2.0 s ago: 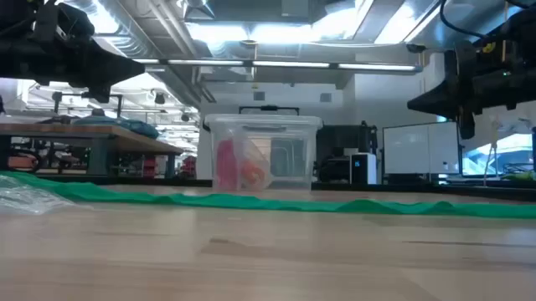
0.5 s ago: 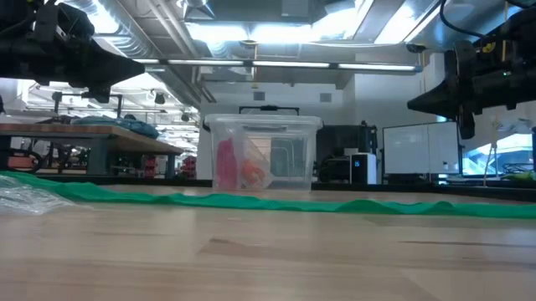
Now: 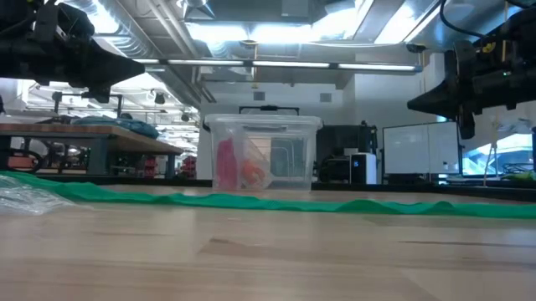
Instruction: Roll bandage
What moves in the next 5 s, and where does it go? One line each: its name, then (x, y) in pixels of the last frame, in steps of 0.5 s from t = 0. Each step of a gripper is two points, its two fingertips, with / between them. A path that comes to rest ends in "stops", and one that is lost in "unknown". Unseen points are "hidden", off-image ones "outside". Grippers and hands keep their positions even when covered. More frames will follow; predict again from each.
robot's left gripper: (145, 73)/(144, 73) (145, 73)/(144, 73) (145, 73)/(144, 72) (144, 37)/(144, 37) outside (221, 7)/(221, 7) stops
robot's right gripper: (407, 108)/(407, 108) (407, 108)/(407, 108) (407, 107)/(407, 108) (406, 85)/(406, 86) (405, 30)/(405, 31) (425, 30)/(425, 31) (515, 85)/(514, 87) outside outside outside outside

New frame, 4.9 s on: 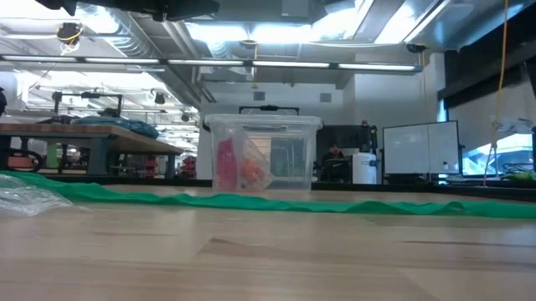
green bandage: (270, 204) (270, 204) (270, 204) (270, 204) (270, 204) (273, 204) (308, 202) (327, 197) (260, 196) (244, 194) (242, 193)
robot's left gripper: (219, 8)/(219, 8) (219, 8)/(219, 8) (218, 8)/(218, 8) (218, 8)/(218, 8) (219, 9)/(219, 9) (219, 9)/(219, 9) (219, 7)/(219, 7) (251, 2)/(251, 2) (274, 38)/(273, 38) (285, 63)/(281, 68) (290, 66)/(286, 72)
robot's right gripper: outside outside outside outside outside outside outside (419, 60)/(419, 60) (334, 76)/(334, 76) (306, 76)/(306, 76) (295, 69)/(295, 69)

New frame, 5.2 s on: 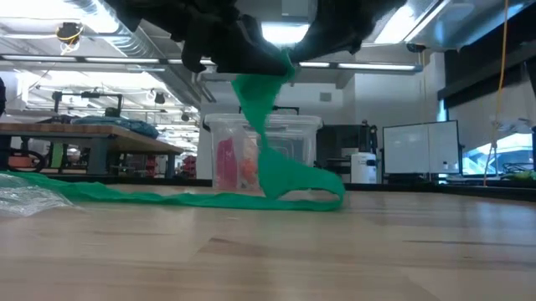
green bandage: (241, 192) (243, 178) (246, 163) (215, 163) (184, 166) (180, 167) (180, 166) (185, 163) (204, 160) (246, 158) (255, 159)
robot's left gripper: (291, 66)/(286, 72) (289, 64)/(287, 66) (293, 40)/(292, 41) outside outside outside outside outside outside outside (240, 26)/(238, 22)
robot's right gripper: (288, 61)/(288, 61) (284, 54)/(285, 56) (337, 41)/(338, 42) (329, 21)/(328, 33) outside outside outside outside outside (291, 13)/(291, 14) (291, 58)/(290, 58)

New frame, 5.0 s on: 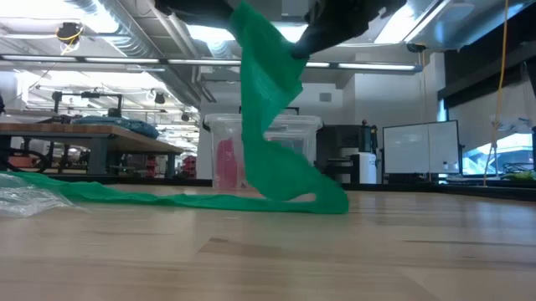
green bandage: (255, 159) (253, 159) (251, 157) (249, 157) (246, 156) (243, 159) (245, 158) (242, 154) (223, 150) (219, 150) (210, 139)
robot's left gripper: (240, 26)/(238, 22) (234, 25)/(230, 20) (234, 25)/(230, 19) (233, 22)/(229, 16) (232, 33)/(227, 30) (238, 45)/(235, 44) (238, 36)/(238, 36) outside outside outside outside
robot's right gripper: (291, 58)/(290, 58) (293, 62)/(293, 63) (288, 59)/(288, 60) (287, 60)/(286, 61) (278, 55)/(277, 56) (276, 52)/(275, 53) (292, 44)/(290, 50) (324, 18)/(319, 27) (310, 16)/(303, 31) (288, 5)/(283, 20) outside

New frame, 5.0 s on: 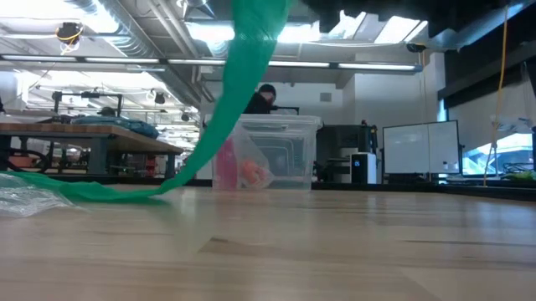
green bandage: (210, 139) (229, 139) (193, 139) (113, 133) (148, 140) (202, 153) (216, 161) (216, 162) (216, 163) (218, 163) (226, 158)
robot's right gripper: outside (286, 42)/(286, 42) (287, 9)/(285, 19) outside outside outside/(331, 12) (301, 27)/(297, 41) (268, 44)/(266, 58) (261, 55)/(257, 68) (256, 55)/(254, 60) (253, 66)/(251, 73)

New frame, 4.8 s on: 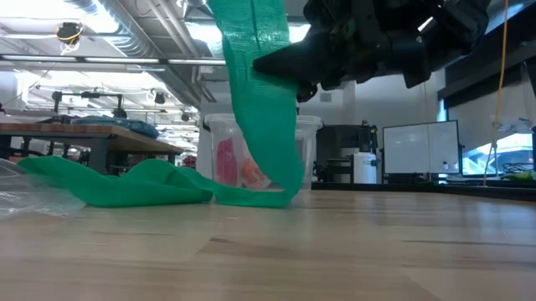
green bandage: (224, 159) (228, 157) (217, 147) (205, 138) (204, 119) (228, 104) (232, 103) (235, 105) (238, 107) (243, 109) (250, 108)
clear plastic bag: (32, 192) (32, 192) (32, 192) (32, 192) (38, 186) (46, 183) stops
robot's right gripper: (254, 67)/(252, 73) (254, 61)/(253, 62) outside outside outside outside outside (242, 15)/(250, 25) outside/(271, 14) (275, 7)/(285, 24) outside/(292, 9)

